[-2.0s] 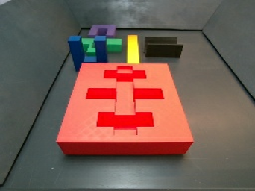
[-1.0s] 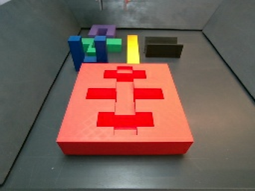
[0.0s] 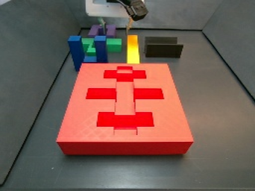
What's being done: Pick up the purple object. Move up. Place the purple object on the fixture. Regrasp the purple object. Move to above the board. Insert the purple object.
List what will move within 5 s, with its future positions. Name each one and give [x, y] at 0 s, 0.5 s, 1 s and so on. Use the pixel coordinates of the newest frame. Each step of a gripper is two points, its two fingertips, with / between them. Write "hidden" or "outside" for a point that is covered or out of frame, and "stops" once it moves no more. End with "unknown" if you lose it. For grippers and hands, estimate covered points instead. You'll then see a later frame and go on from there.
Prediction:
purple U-shaped block: [102, 32] [102, 32] [102, 32] [104, 31] [104, 31] [104, 31] [104, 29] [104, 21] [115, 14] [126, 7] [136, 3]
gripper: [126, 34]/[106, 33] [124, 38]/[103, 37] [123, 39]/[103, 38] [119, 40]/[106, 39] [117, 40]/[108, 39] [116, 40]/[107, 40] [116, 40]/[107, 40] [116, 28]/[106, 28] [127, 18]/[117, 17] [142, 8]/[130, 7] [153, 6]/[141, 6]

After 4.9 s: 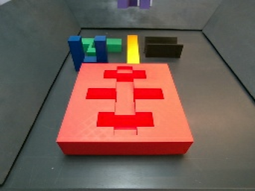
purple U-shaped block: [134, 1] [142, 11] [150, 21] [157, 25] [164, 29] [168, 34] [168, 38] [167, 39] stops
gripper: [151, 5]/[139, 5] [162, 11]/[150, 12] [168, 23]/[156, 23] [177, 26]/[164, 26] [183, 26]/[171, 27] [187, 32]/[176, 33] [187, 36]/[175, 37] [192, 36]/[166, 38] [198, 26]/[171, 27] [209, 9]/[181, 7] [207, 8]/[181, 6]

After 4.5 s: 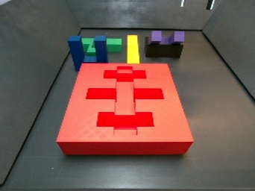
gripper: [209, 9]/[181, 7] [207, 8]/[181, 6] [206, 13]/[179, 12] [199, 20]/[172, 19] [195, 25]/[169, 24] [193, 31]/[168, 32] [190, 37]/[165, 38] [189, 39]/[164, 40] [182, 39]/[171, 39] stops

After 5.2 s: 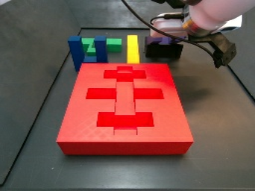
purple U-shaped block: [164, 39] hidden hidden hidden hidden hidden [107, 8] [119, 28] [122, 56] [122, 65] [121, 79]
gripper: [182, 39]/[171, 39] outside outside outside outside outside outside [163, 11]/[133, 12] [162, 44]/[134, 45] [160, 53]/[134, 55] [156, 70]/[132, 71]

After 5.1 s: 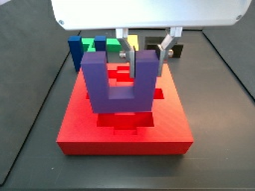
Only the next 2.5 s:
purple U-shaped block: [121, 82] [125, 94] [126, 99] [125, 99] [125, 104] [124, 111]
gripper: [157, 73]/[132, 74] [163, 86]/[138, 87] [159, 90]/[136, 91] [160, 88]/[137, 89] [156, 94]/[134, 95] [154, 107]/[133, 107]

